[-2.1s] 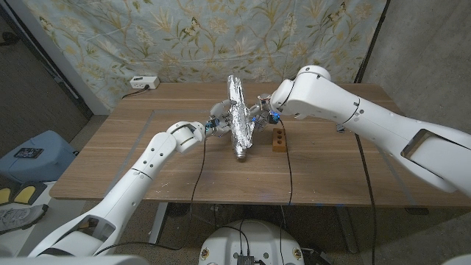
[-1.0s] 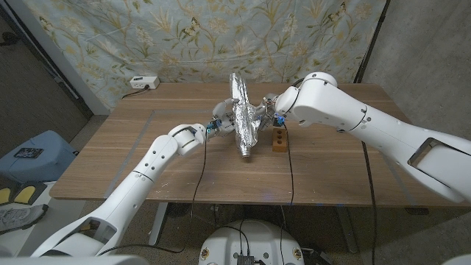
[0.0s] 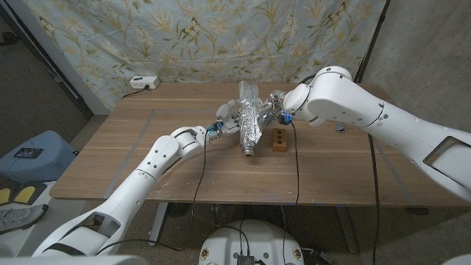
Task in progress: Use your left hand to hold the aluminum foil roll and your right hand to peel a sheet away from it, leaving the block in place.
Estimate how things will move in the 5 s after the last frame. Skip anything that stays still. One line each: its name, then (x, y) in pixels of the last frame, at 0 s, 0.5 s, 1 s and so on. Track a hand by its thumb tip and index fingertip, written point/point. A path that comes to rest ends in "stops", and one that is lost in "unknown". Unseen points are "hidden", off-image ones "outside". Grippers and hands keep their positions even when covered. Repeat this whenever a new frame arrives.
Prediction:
aluminum foil sheet: (258, 115) (260, 113) (261, 112) (263, 111) (264, 110) (266, 109) (268, 107) (270, 106) (271, 106) stops
left robot hand: (238, 102)/(247, 111) (240, 102)/(248, 111) (241, 101)/(249, 111) (241, 101)/(249, 111) (241, 101)/(250, 112) (242, 102)/(251, 113) (243, 103)/(252, 115) stops
right robot hand: (263, 114)/(261, 108) (265, 112)/(263, 106) (267, 110)/(266, 104) (271, 110)/(269, 104) (273, 108)/(272, 102) (277, 107)/(275, 101) (280, 105)/(278, 99) (283, 104)/(282, 98) (285, 102)/(284, 96) (287, 101)/(286, 94) (289, 97)/(287, 91)

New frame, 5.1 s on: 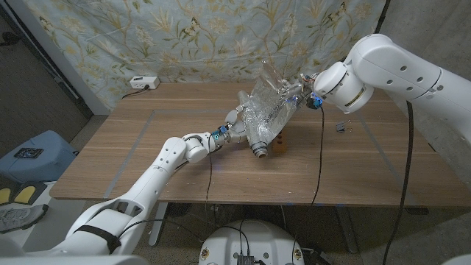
aluminum foil sheet: (274, 104) (275, 103) (276, 102) (277, 102) (280, 102) (283, 102) (287, 104) (290, 106) (290, 108) (288, 109) (288, 111)
right robot hand: (289, 96)/(288, 90) (290, 93)/(289, 87) (292, 92)/(290, 86) (294, 91)/(292, 86) (302, 93)/(300, 88) (307, 93)/(304, 88) (313, 95)/(310, 90) (319, 96)/(316, 91) (322, 98)/(320, 93) stops

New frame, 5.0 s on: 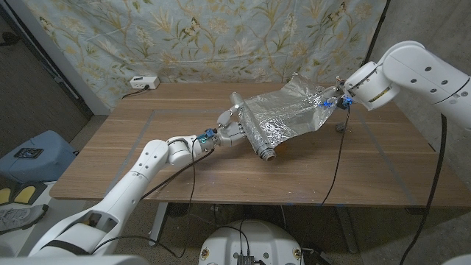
aluminum foil roll: (252, 127) (250, 127) (247, 128) (244, 129) (240, 130) (235, 129) stops
aluminum foil sheet: (288, 111) (287, 112) (286, 113) (284, 114) (280, 112) (277, 110) stops
left robot hand: (239, 107)/(252, 119) (237, 107)/(249, 120) (235, 107)/(247, 121) (232, 108)/(244, 122) (228, 110)/(240, 123) (223, 110)/(235, 123) stops

